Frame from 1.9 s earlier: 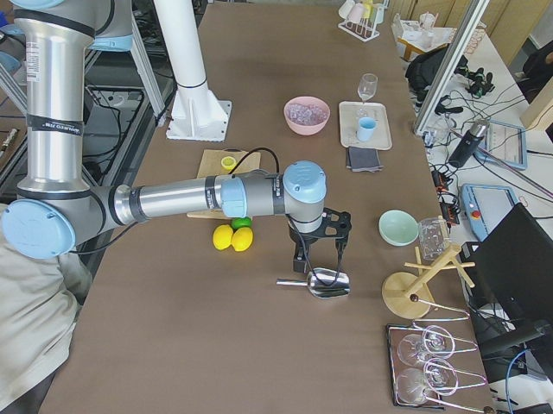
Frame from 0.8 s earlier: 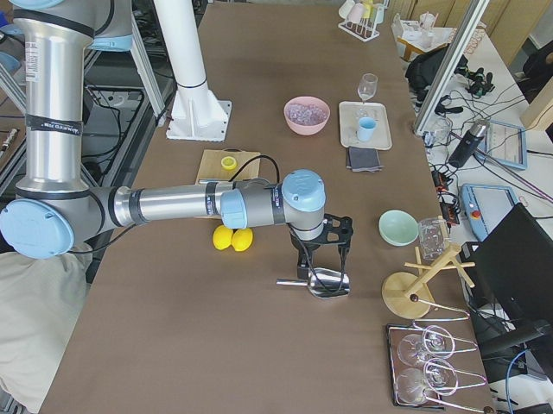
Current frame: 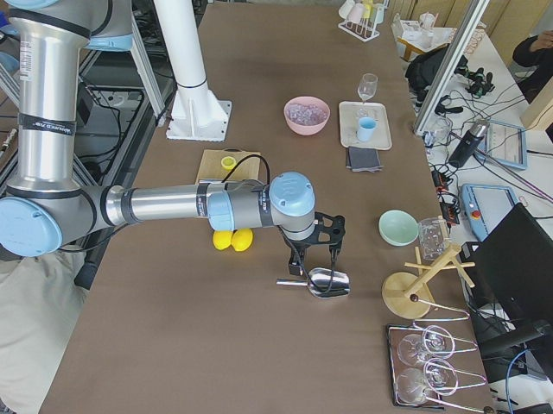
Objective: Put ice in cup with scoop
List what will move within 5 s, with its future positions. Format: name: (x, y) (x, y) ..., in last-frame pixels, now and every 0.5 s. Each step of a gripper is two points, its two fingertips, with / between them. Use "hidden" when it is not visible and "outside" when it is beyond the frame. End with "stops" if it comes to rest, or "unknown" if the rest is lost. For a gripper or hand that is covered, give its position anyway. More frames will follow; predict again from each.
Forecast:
metal ice scoop: (321, 283) (321, 283) (321, 283) (321, 283) (321, 283) (321, 283) (321, 283) (321, 283) (321, 283) (319, 273) (320, 257)
robot's left gripper: outside outside outside (310, 0)/(307, 6) (312, 13)/(306, 18) (312, 35)/(302, 38) (308, 57)/(294, 58) (304, 68)/(289, 68) (308, 72)/(292, 72) (313, 80)/(297, 80) (317, 78)/(300, 80)
robot's right gripper: (306, 238)/(300, 268) (304, 244)/(297, 274) (294, 256)/(287, 285) (289, 259)/(285, 287) (286, 275)/(283, 302) (287, 274)/(284, 300) (288, 274)/(285, 300) (290, 275)/(288, 299) (289, 276)/(288, 291) (285, 276)/(285, 282) (283, 251)/(282, 257)

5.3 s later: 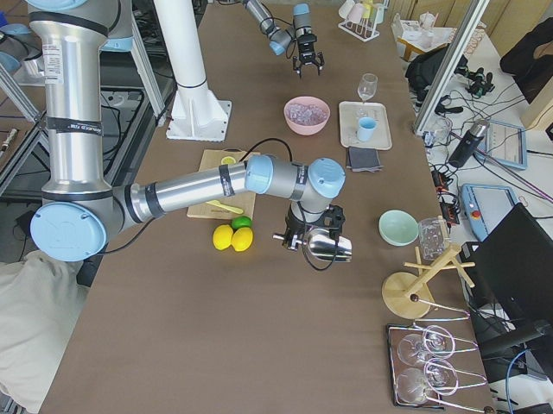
metal ice scoop: (321, 245) (326, 234) (331, 224) (335, 212) (325, 181) (315, 150) (307, 126) (305, 117) stops
robot's left gripper: (318, 77)/(301, 80) (317, 81)/(300, 84) (317, 89)/(300, 92) (316, 95)/(298, 98) (312, 100)/(295, 103) (311, 103)/(293, 105) stops
robot's right gripper: (287, 236)/(286, 242) (291, 227)/(290, 233) (296, 219)/(296, 225) (299, 218)/(300, 224) (309, 191)/(313, 196) (311, 165)/(315, 167) (302, 153)/(307, 155) (297, 141)/(302, 142) (297, 131)/(302, 132) stops

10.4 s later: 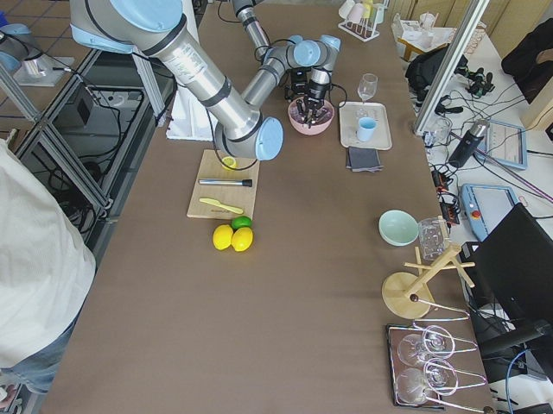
metal ice scoop: (310, 113) (311, 113) (311, 112) (311, 112) (311, 109) (311, 103) (311, 98) (315, 92) (319, 86) (323, 82) (325, 89)
robot's right gripper: (303, 127)/(308, 128) (301, 128)/(306, 129) (300, 129)/(304, 131) (300, 129)/(304, 131) (301, 128)/(305, 129) (300, 124)/(304, 126) (297, 120)/(301, 122) (298, 111)/(302, 113) (306, 100)/(310, 102) (309, 98)/(313, 101) (308, 108)/(311, 111)

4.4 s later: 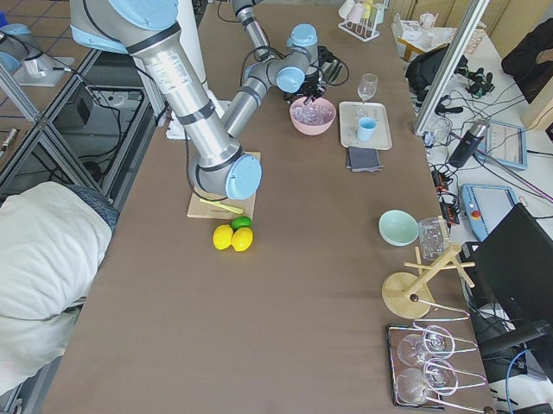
metal ice scoop: (322, 80) (325, 87) (328, 98) (340, 111) (347, 120) (345, 121) (346, 120) (348, 119) (349, 118) (354, 131) (359, 148)
robot's right gripper: (309, 98)/(313, 100) (309, 106)/(312, 108) (312, 118)/(315, 121) (325, 129)/(329, 132) (326, 128)/(329, 132) (326, 124)/(329, 128) (329, 121)/(332, 124) (331, 119)/(335, 122) (333, 117)/(336, 121) (333, 115)/(337, 118) (323, 136)/(327, 139)

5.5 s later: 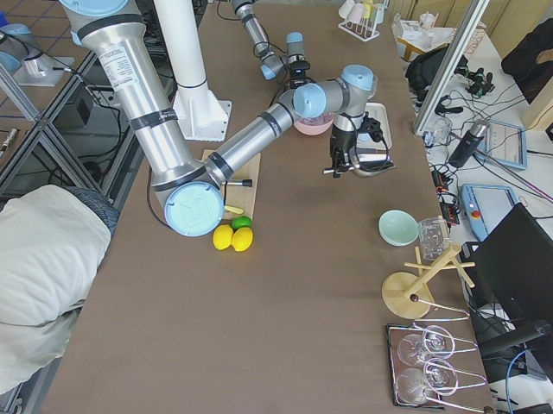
metal ice scoop: (364, 165) (360, 175) (349, 181) (334, 185) (325, 190) (316, 196) (309, 200) (309, 200) hidden hidden hidden
robot's left gripper: (310, 105)/(292, 106) (315, 94)/(297, 95) (319, 76)/(303, 77) (320, 59)/(307, 63) (319, 49)/(310, 53) (313, 34)/(308, 37) (309, 17)/(311, 21) (304, 7)/(308, 11) outside/(302, 4) outside/(303, 1) outside/(303, 1)
robot's right gripper: (333, 169)/(336, 173) (327, 179)/(327, 184) (326, 177)/(325, 181) (306, 180)/(305, 185) (293, 187)/(292, 191) (284, 193)/(283, 198) (283, 191)/(281, 199) (289, 171)/(284, 191) (305, 167)/(301, 190) (316, 203)/(321, 229) (303, 263)/(306, 295)

